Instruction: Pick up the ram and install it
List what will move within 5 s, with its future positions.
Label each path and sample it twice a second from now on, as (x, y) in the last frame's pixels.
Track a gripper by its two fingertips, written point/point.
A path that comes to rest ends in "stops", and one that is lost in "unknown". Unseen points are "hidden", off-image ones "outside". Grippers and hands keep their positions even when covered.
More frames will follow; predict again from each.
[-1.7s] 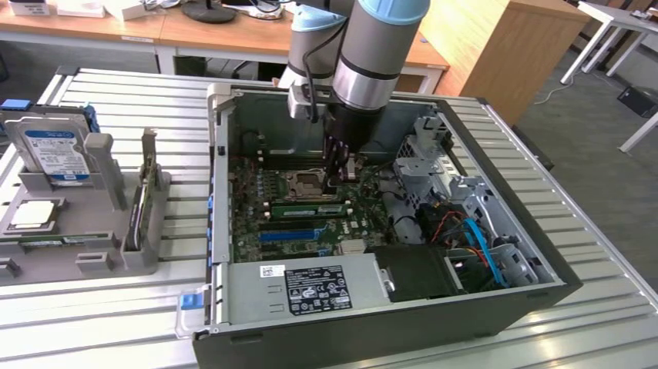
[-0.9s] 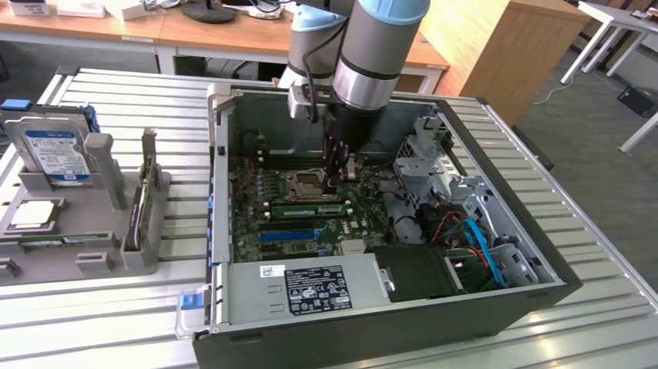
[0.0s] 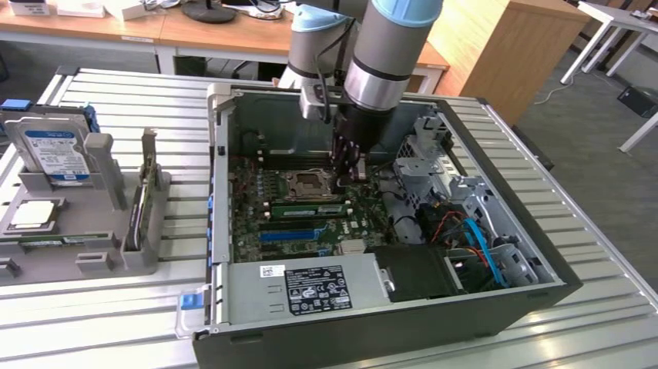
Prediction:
black robot gripper: (338, 193)/(338, 190) (343, 193)/(343, 190) (347, 193)/(347, 190) (349, 193)/(349, 190) (352, 193)/(352, 190) (352, 194)/(352, 191) (351, 195)/(351, 192) (351, 197)/(351, 194) stops

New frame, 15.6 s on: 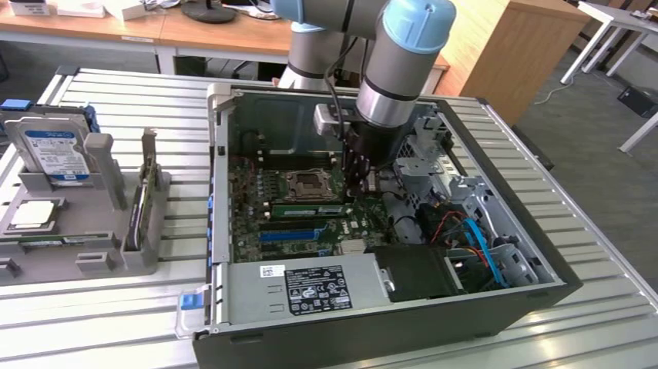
black robot gripper: (349, 202)/(349, 199) (345, 202)/(345, 199) (339, 202)/(339, 199) (332, 202)/(332, 199) (325, 202)/(325, 199) (318, 202)/(318, 199) (311, 202)/(311, 199) (305, 203)/(305, 200) (301, 204)/(301, 201) stops

